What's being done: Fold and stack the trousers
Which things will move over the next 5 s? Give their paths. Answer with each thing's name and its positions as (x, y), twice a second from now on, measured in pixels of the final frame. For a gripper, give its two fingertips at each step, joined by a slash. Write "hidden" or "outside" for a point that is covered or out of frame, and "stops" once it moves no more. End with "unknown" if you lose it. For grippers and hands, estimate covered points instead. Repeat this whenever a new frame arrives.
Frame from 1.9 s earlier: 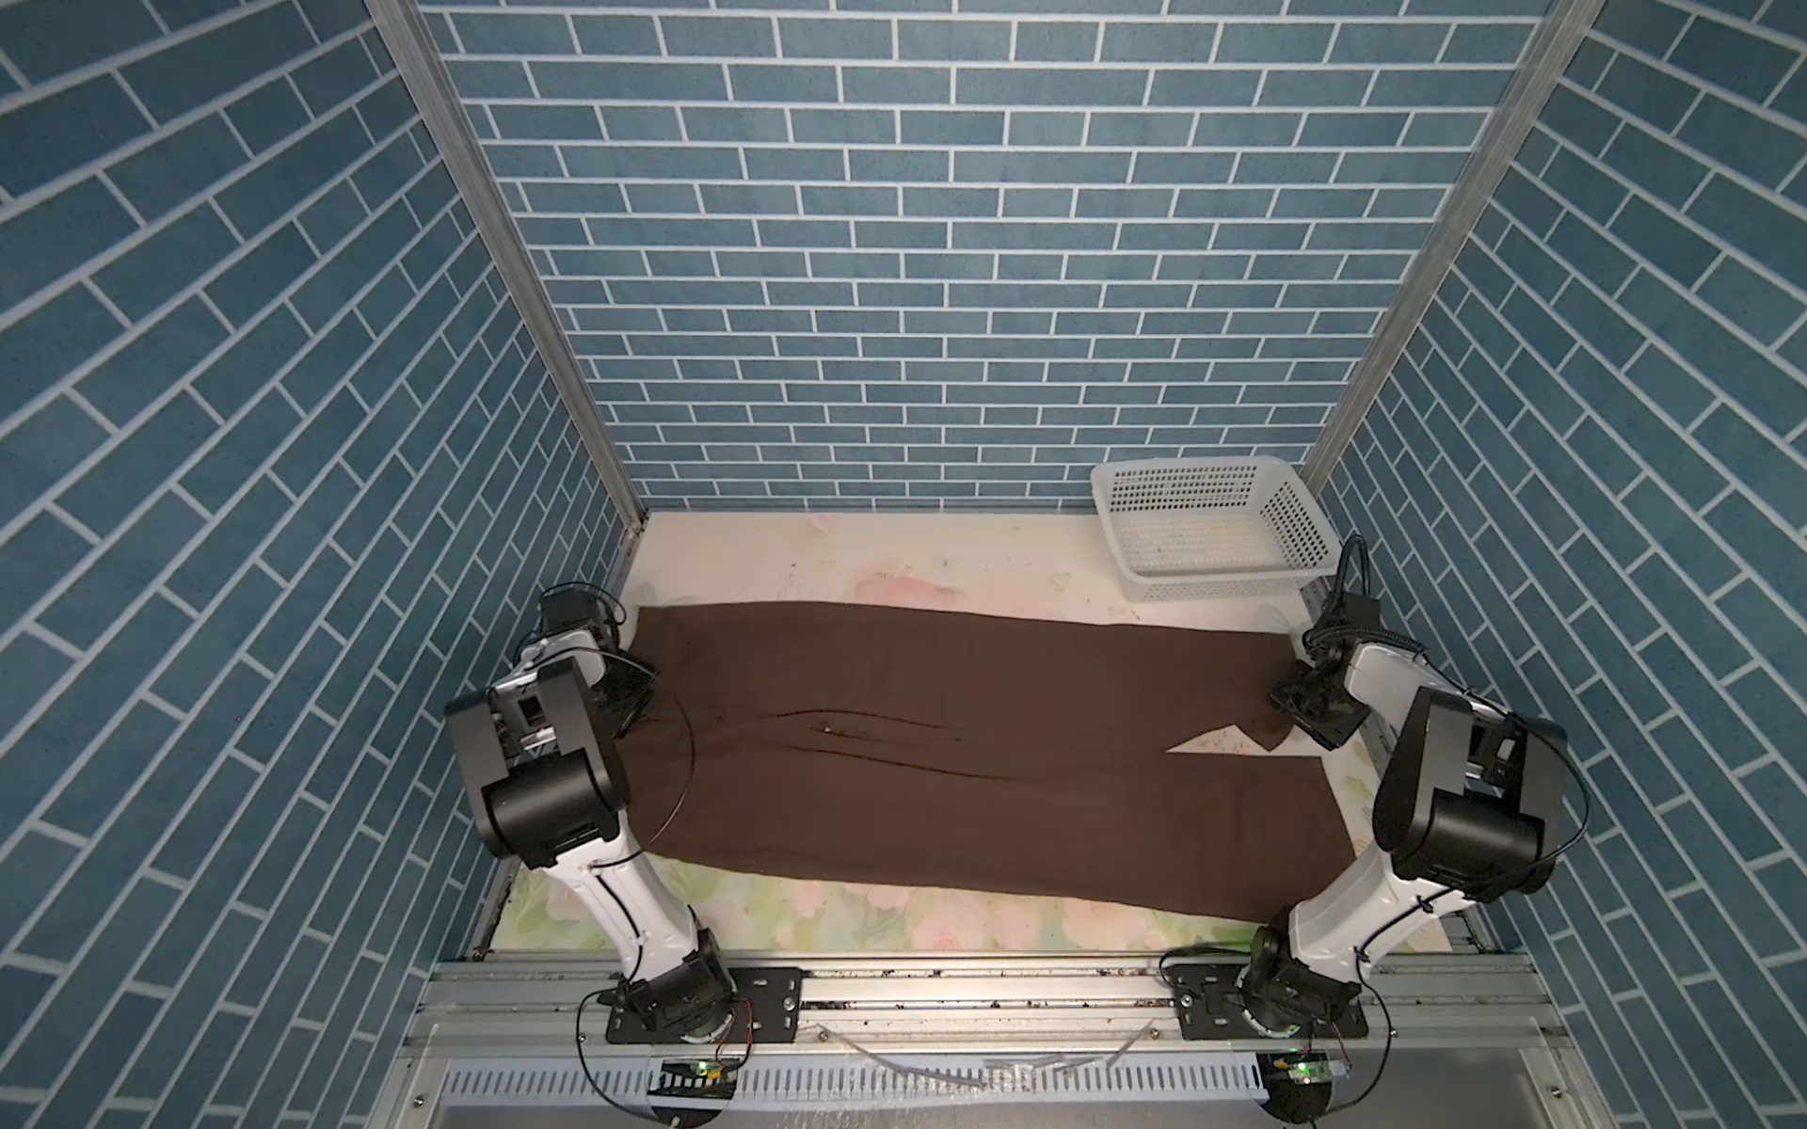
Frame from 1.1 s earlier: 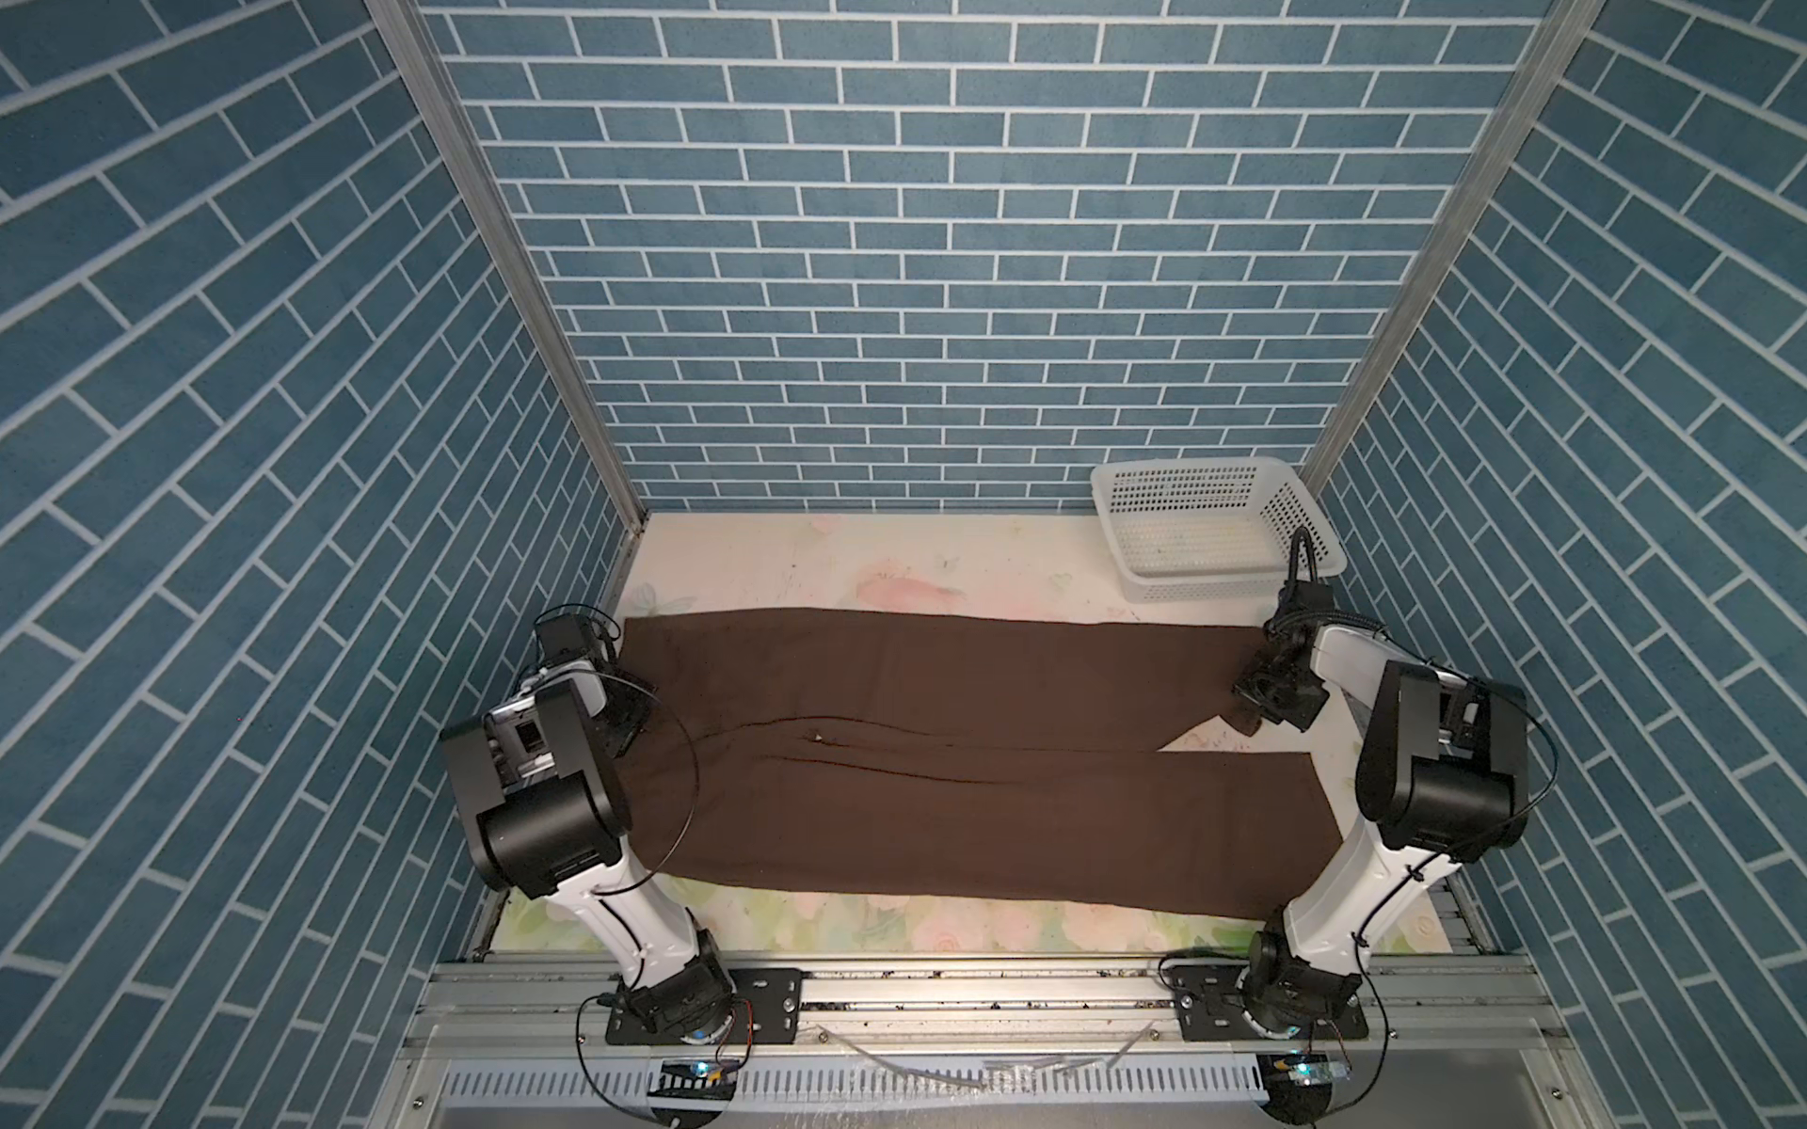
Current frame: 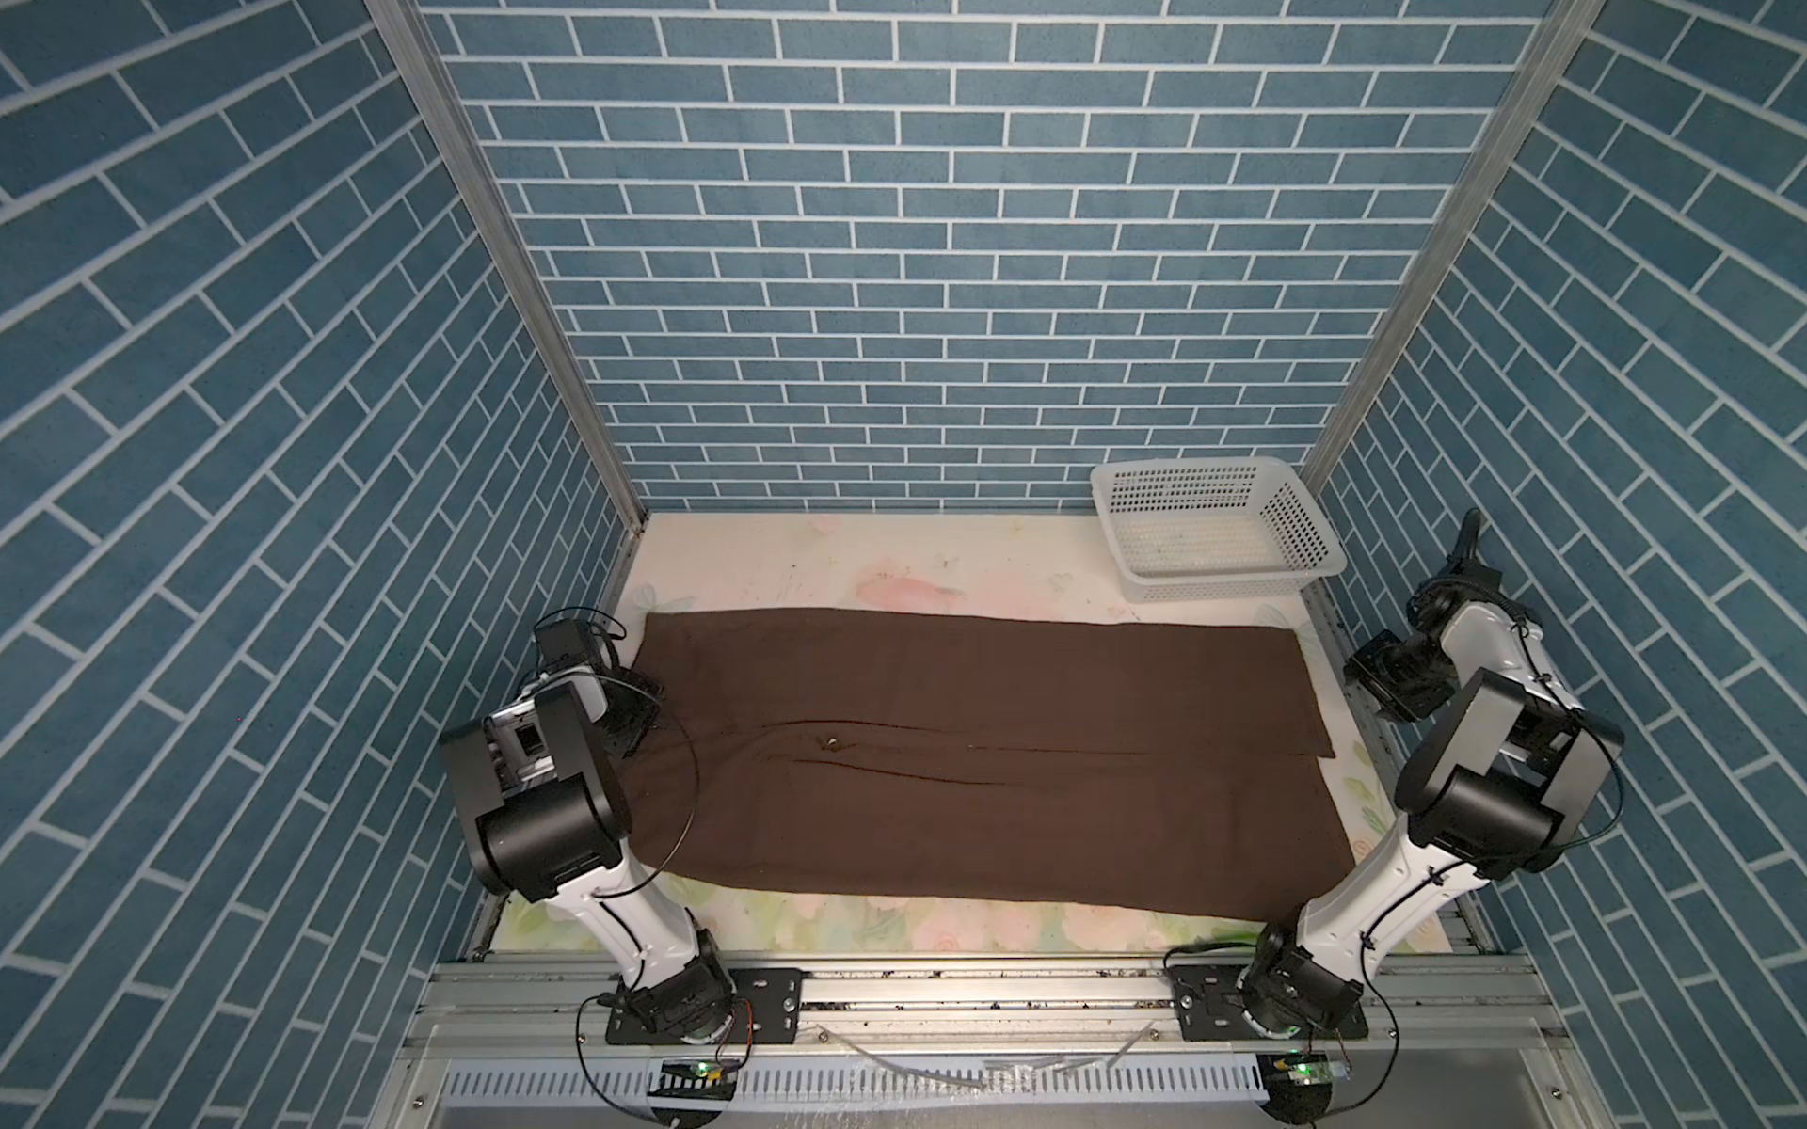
robot's left gripper: (651, 717)/(652, 716) (673, 708)/(686, 687) (674, 697)/(703, 665) (696, 757)/(726, 723) (711, 754)/(739, 722) (706, 757)/(734, 724) (637, 826)/(673, 763) (621, 863)/(653, 800) (618, 835)/(634, 804) (572, 806)/(573, 803) (551, 777)/(552, 774)
robot's right gripper: (1349, 683)/(1374, 710) (1292, 719)/(1322, 747) (1285, 786)/(1341, 852) (1306, 835)/(1355, 908) (1330, 884)/(1352, 950) (1345, 899)/(1345, 900) (1354, 900)/(1354, 901) (1379, 909)/(1379, 910) (1381, 908)/(1381, 908) (1376, 866)/(1376, 866) (1381, 794)/(1381, 795)

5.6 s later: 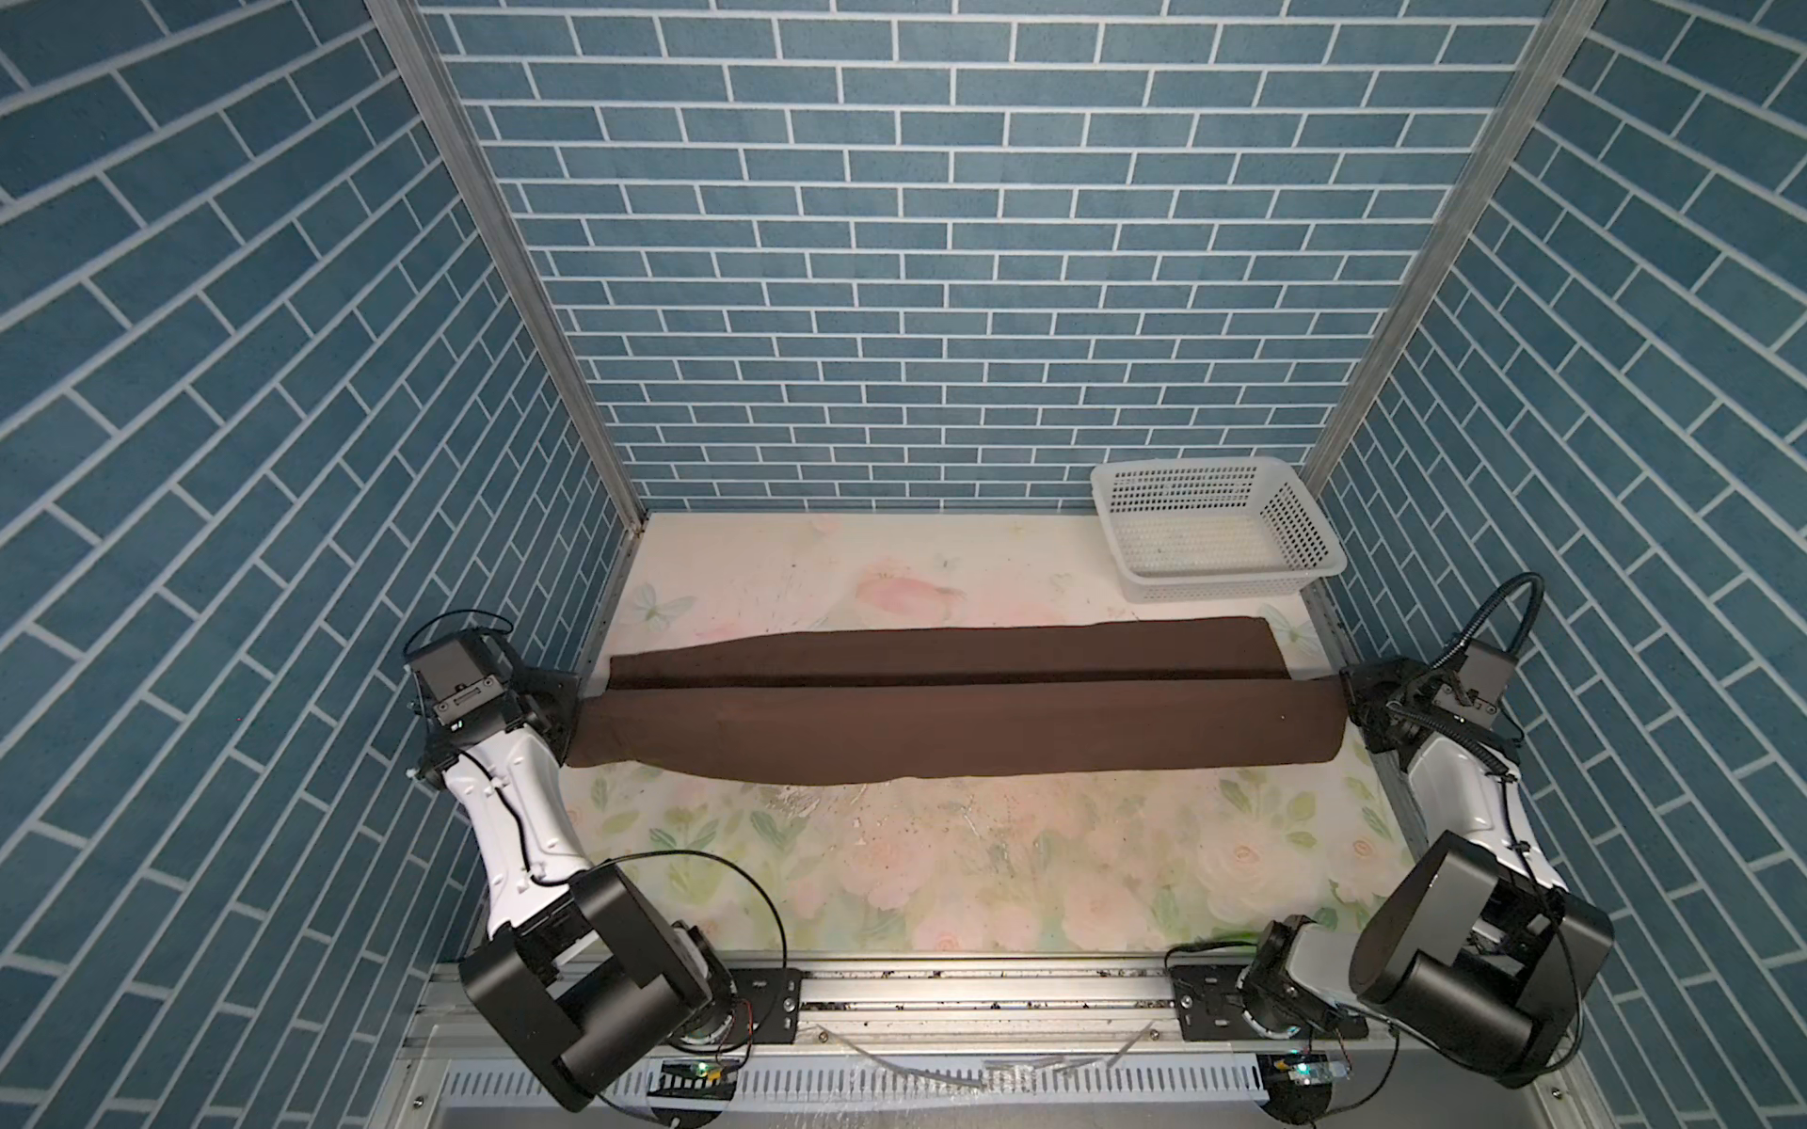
robot's left gripper: (565, 703)/(565, 700) (577, 692)/(578, 689) (600, 671)/(602, 669) (610, 669)/(611, 667) (610, 673)/(621, 654) (598, 655)/(619, 619) (712, 633)/(714, 631) (794, 643)/(794, 643) (793, 552)/(793, 552) (831, 669)/(831, 668) (825, 596)/(825, 596)
robot's right gripper: (1353, 681)/(1354, 681) (1340, 663)/(1340, 663) (1320, 654)/(1320, 654) (1297, 641)/(1297, 641) (1287, 632)/(1288, 632) (1280, 613)/(1297, 644) (1287, 599)/(1287, 599) (1178, 656)/(1178, 656) (1156, 690)/(1156, 690) stops

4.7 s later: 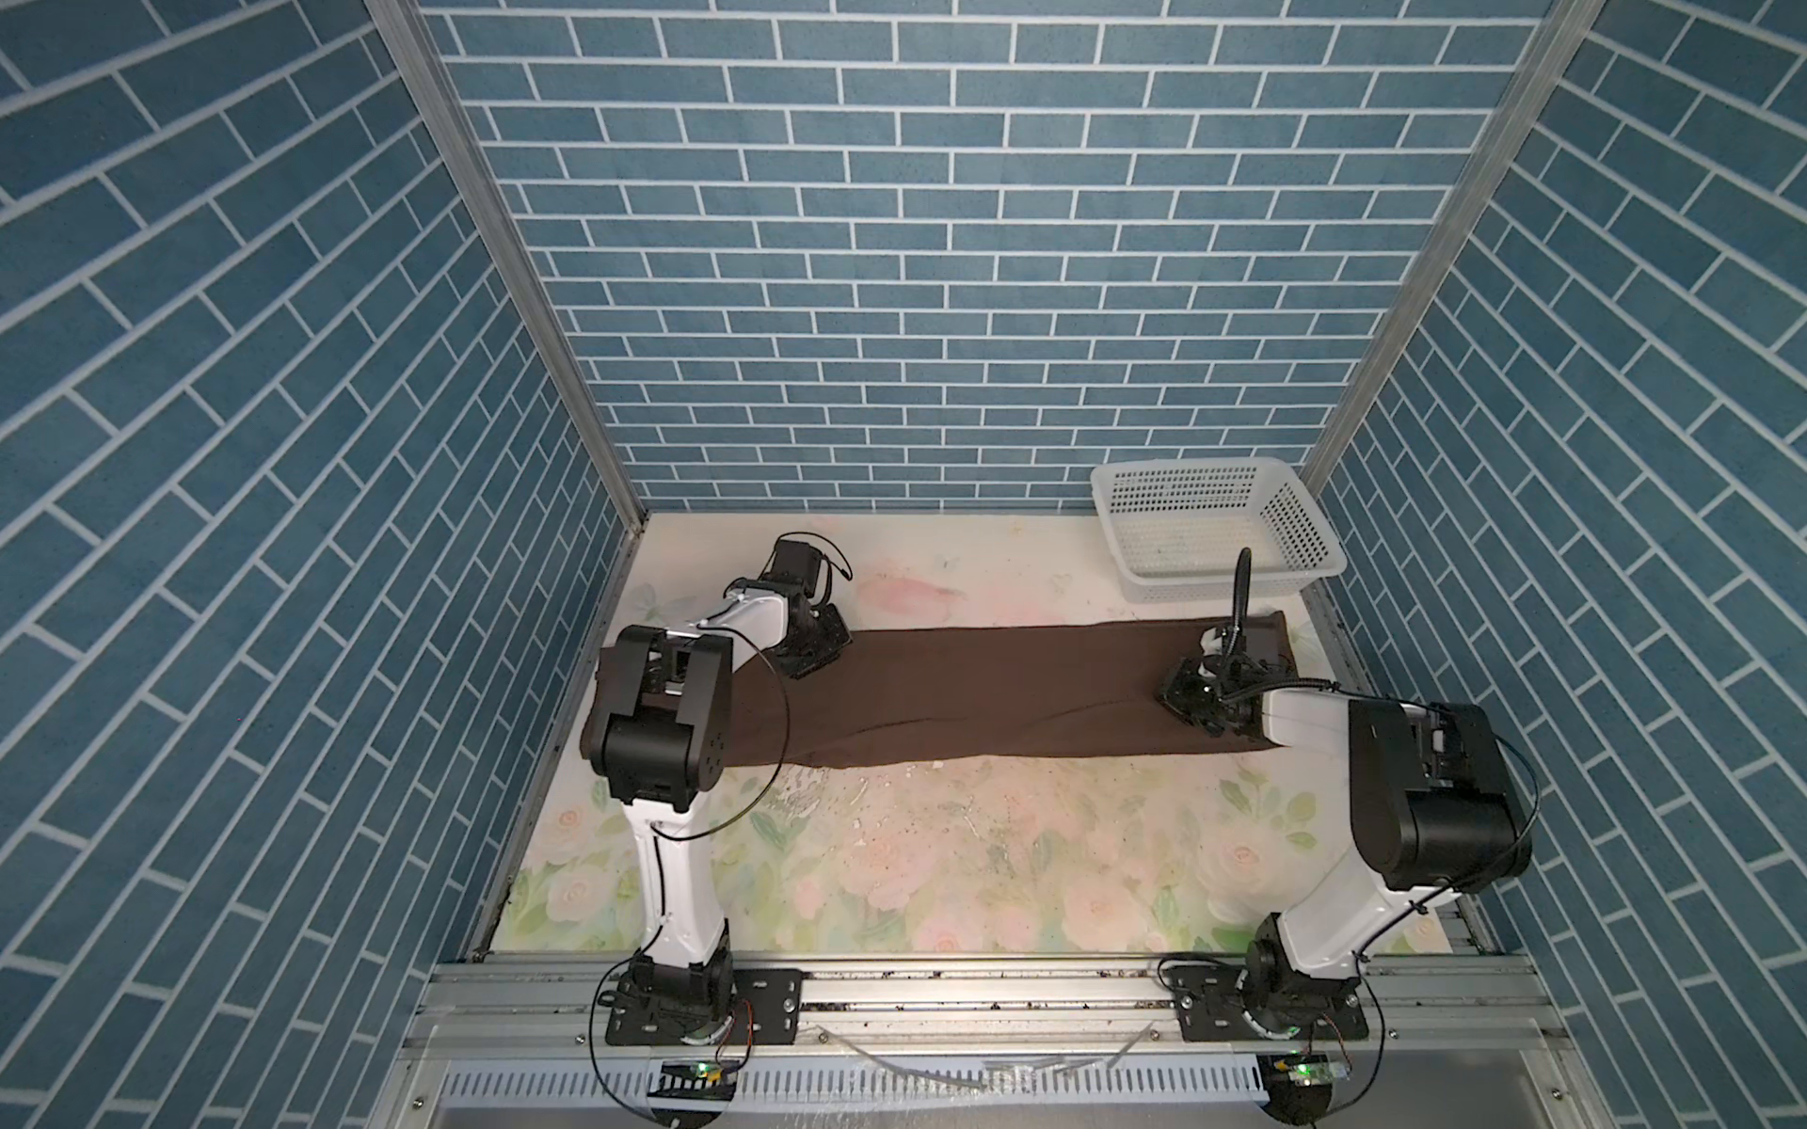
brown trousers: (954, 694) (954, 694) (954, 694) (954, 694) (954, 694) (974, 697) (926, 700) (906, 698) (892, 697) stops
robot's left gripper: (838, 654)/(838, 654) (822, 561)/(822, 561) (959, 665)/(959, 665) (1013, 682)/(1013, 682) (1011, 688)/(1011, 688) (1007, 699)/(1007, 699) (952, 676)/(952, 676) (864, 696)/(864, 696) (866, 708)/(866, 708) (865, 702)/(865, 702) (883, 681)/(909, 663)
robot's right gripper: (1157, 693)/(1157, 693) (1157, 694)/(1157, 694) (1266, 729)/(1267, 730) (1287, 738)/(1312, 776) (1297, 721)/(1302, 728) (1343, 698)/(1344, 700) (1175, 604)/(1178, 604) (981, 640)/(983, 640) (941, 672)/(943, 672) (904, 708)/(935, 698) (1045, 658)/(1076, 659)

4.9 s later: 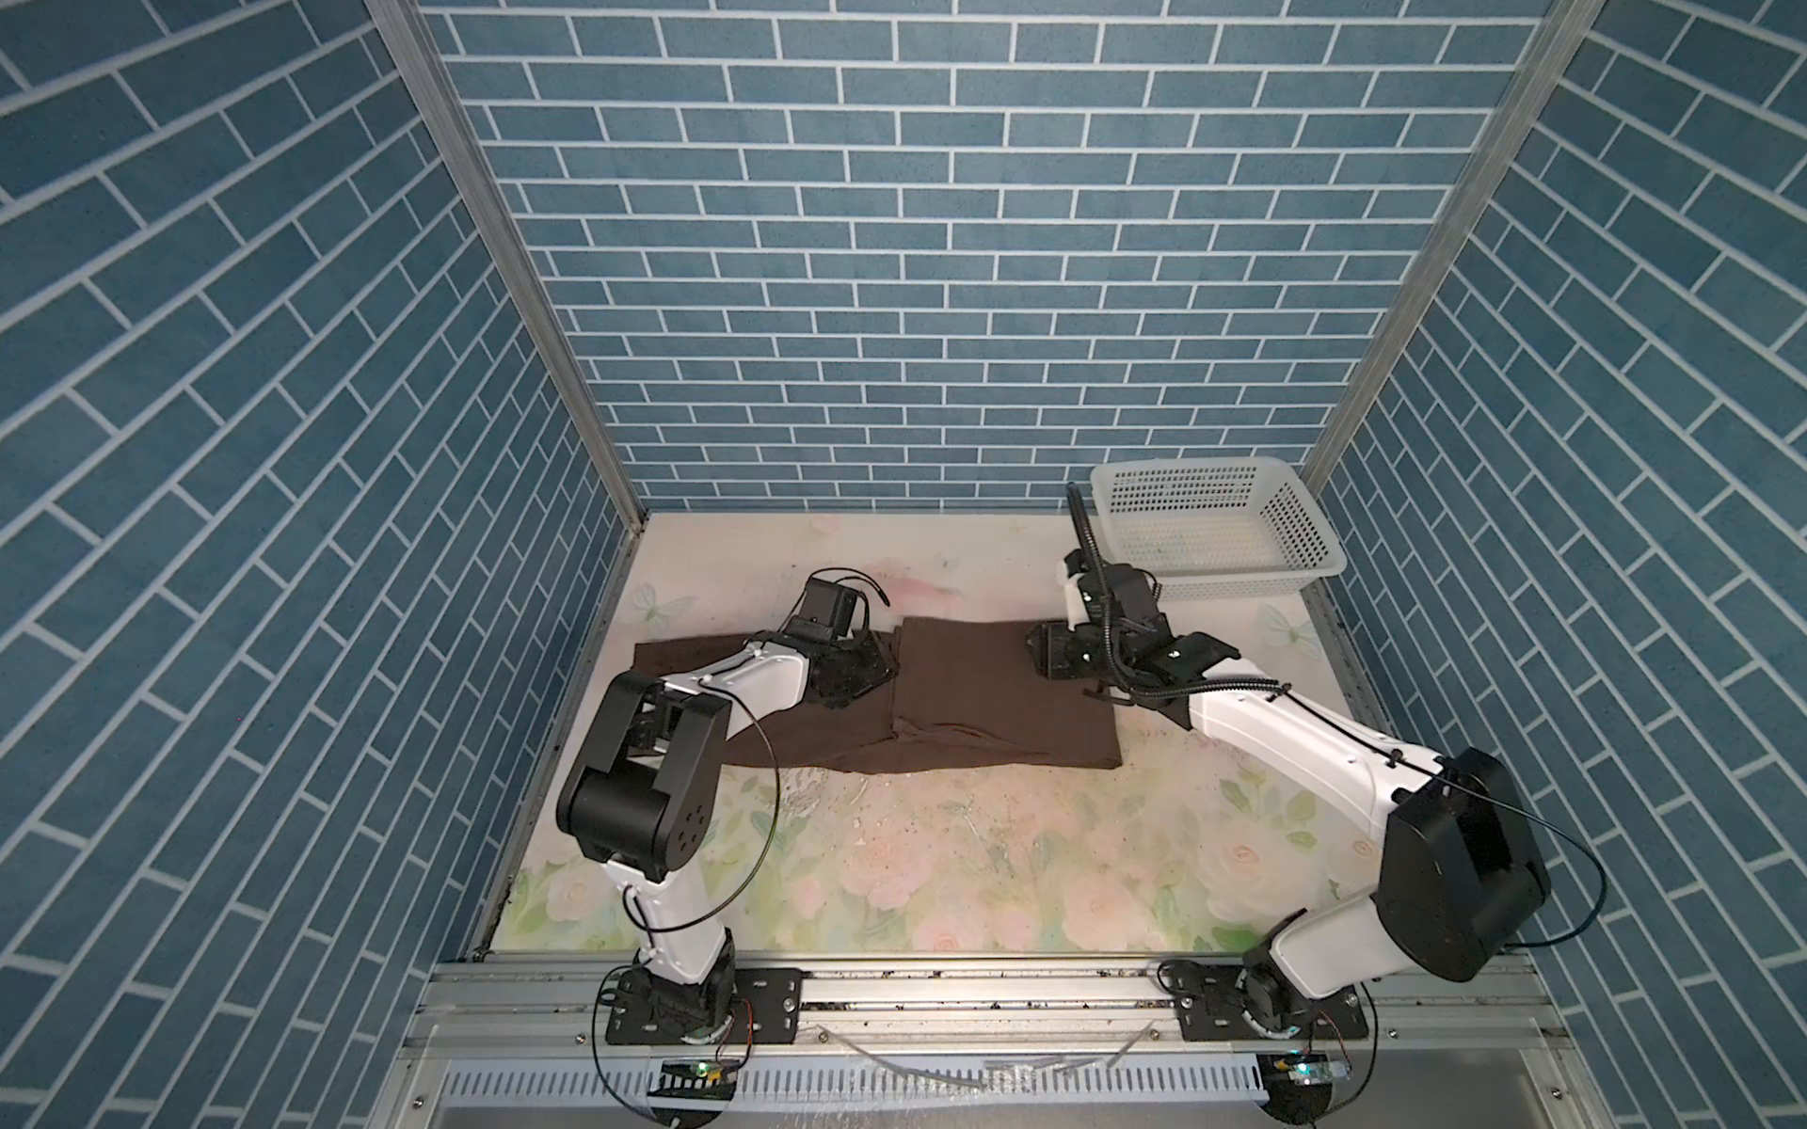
brown trousers: (887, 697) (887, 697) (879, 695) (876, 697) (875, 697) (972, 695) (976, 685) (947, 684) (922, 694) (910, 707) (906, 714)
robot's left gripper: (871, 682)/(899, 664) (907, 678)/(910, 675) (894, 647)/(896, 646) (843, 684)/(871, 667) (753, 707)/(781, 684) (666, 765)/(698, 724) (732, 777)/(732, 777) (759, 760)/(759, 760) (776, 745)/(776, 745) (786, 731)/(786, 731) (762, 741)/(775, 726)
robot's right gripper: (1021, 640)/(1053, 639) (1067, 680)/(1100, 682) (1079, 681)/(1113, 685) (1079, 705)/(1117, 708) (1083, 710)/(1093, 713) (1181, 674)/(1181, 674) (1139, 584)/(1140, 584) (943, 578)/(943, 578) (861, 660)/(862, 659) (796, 704)/(820, 695) (859, 675)/(885, 665)

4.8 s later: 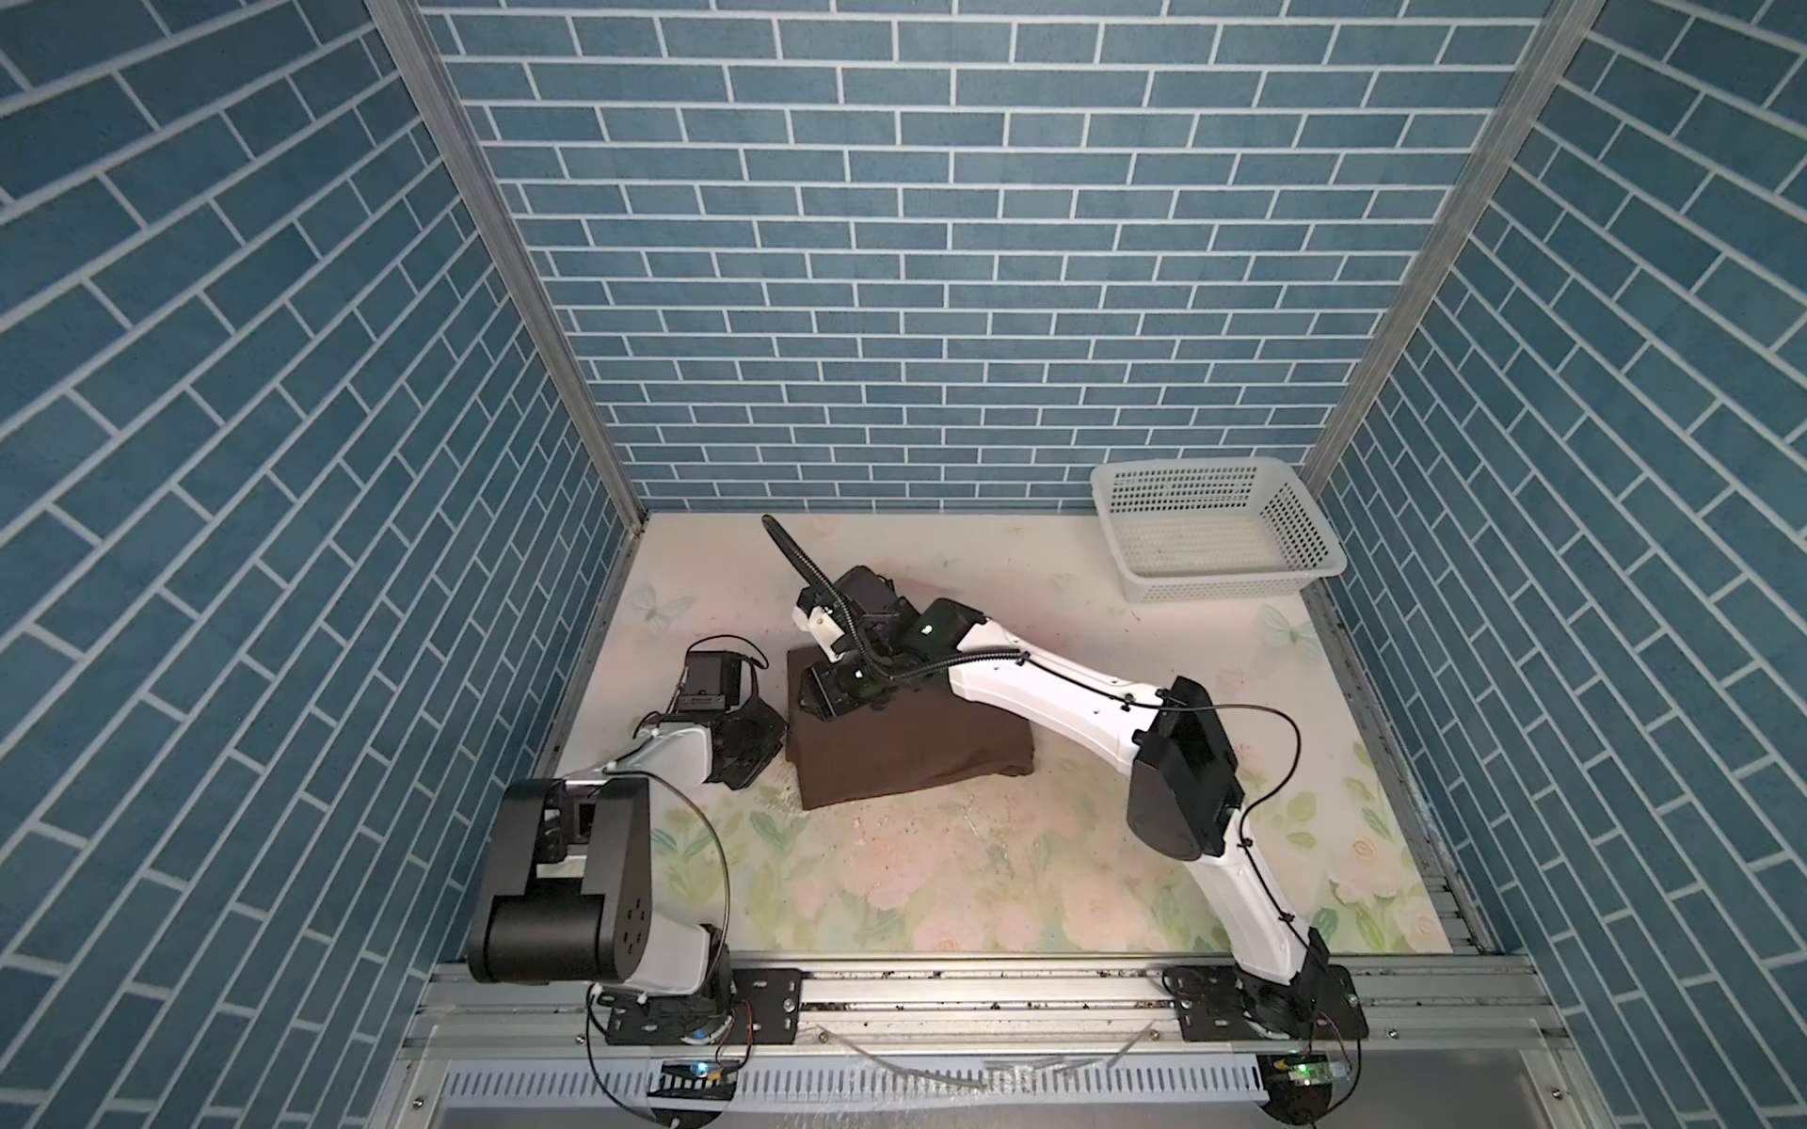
brown trousers: (906, 714) (906, 714) (903, 704) (897, 692) (896, 695) (891, 693) (858, 675) (846, 667) (843, 660) (814, 633) (765, 600)
robot's left gripper: (780, 741)/(781, 740) (764, 718)/(787, 692) (804, 671)/(805, 671) (803, 632)/(809, 627) (791, 624)/(809, 612) (834, 709)/(852, 697) (755, 672)/(770, 657) (838, 632)/(875, 618) (867, 706)/(903, 689) (817, 660)/(843, 639) (754, 622)/(778, 600)
robot's right gripper: (797, 701)/(823, 690) (949, 663)/(975, 659) (955, 683)/(981, 680) (960, 691)/(986, 688) (972, 697)/(983, 696) (992, 756)/(992, 756) (938, 708)/(938, 708) (962, 650)/(969, 648) (1076, 640)/(1120, 638) (1095, 647)/(1140, 648) (1116, 646)/(1161, 650)

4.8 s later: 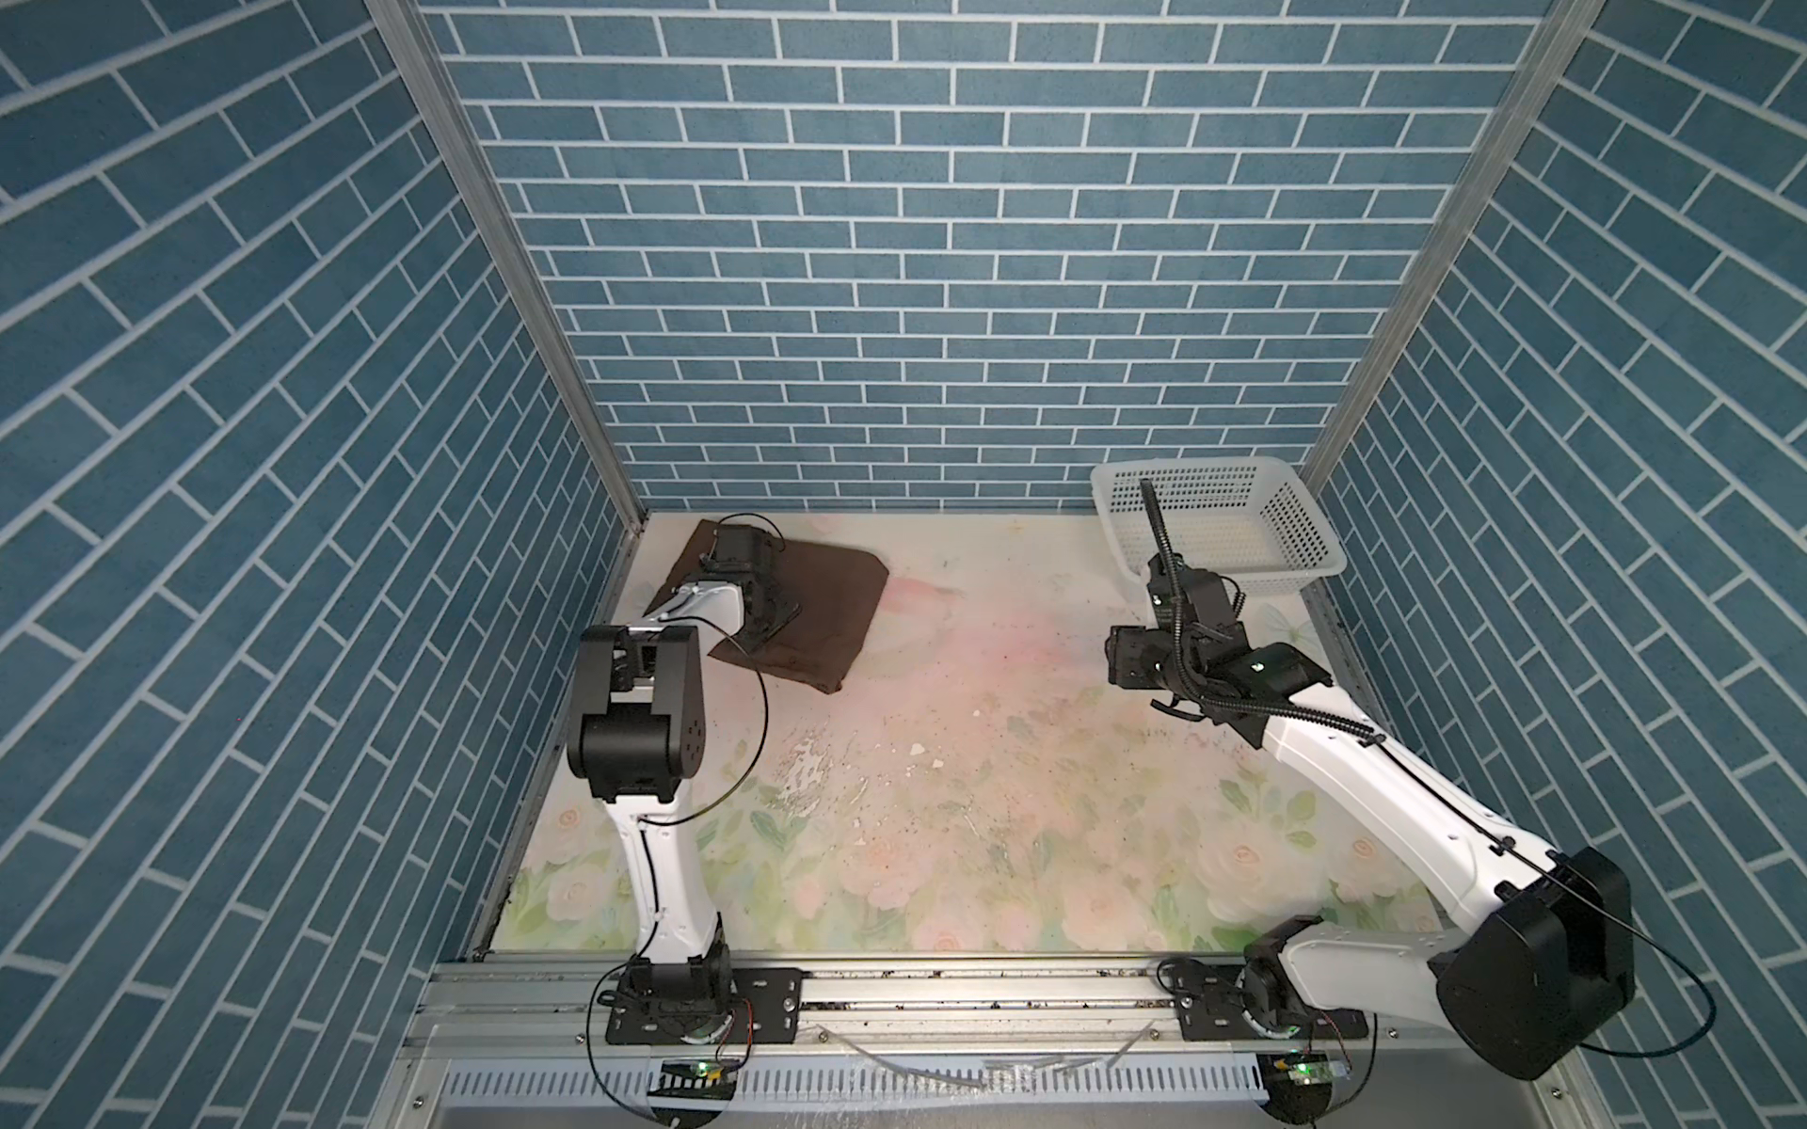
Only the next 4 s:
robot's left gripper: (764, 631)/(788, 609) (807, 607)/(843, 588) (851, 612)/(875, 602) (854, 583)/(880, 572) (799, 546)/(858, 517) (692, 679)/(761, 646) (686, 665)/(755, 640) (674, 678)/(750, 658) (692, 682)/(761, 675)
robot's right gripper: (1109, 644)/(1154, 647) (1120, 647)/(1164, 652) (1129, 653)/(1172, 658) (1134, 656)/(1176, 663) (1208, 647)/(1288, 667) (1196, 693)/(1269, 700) (1228, 665)/(1299, 683) (1211, 664)/(1278, 676) (1212, 665)/(1279, 679)

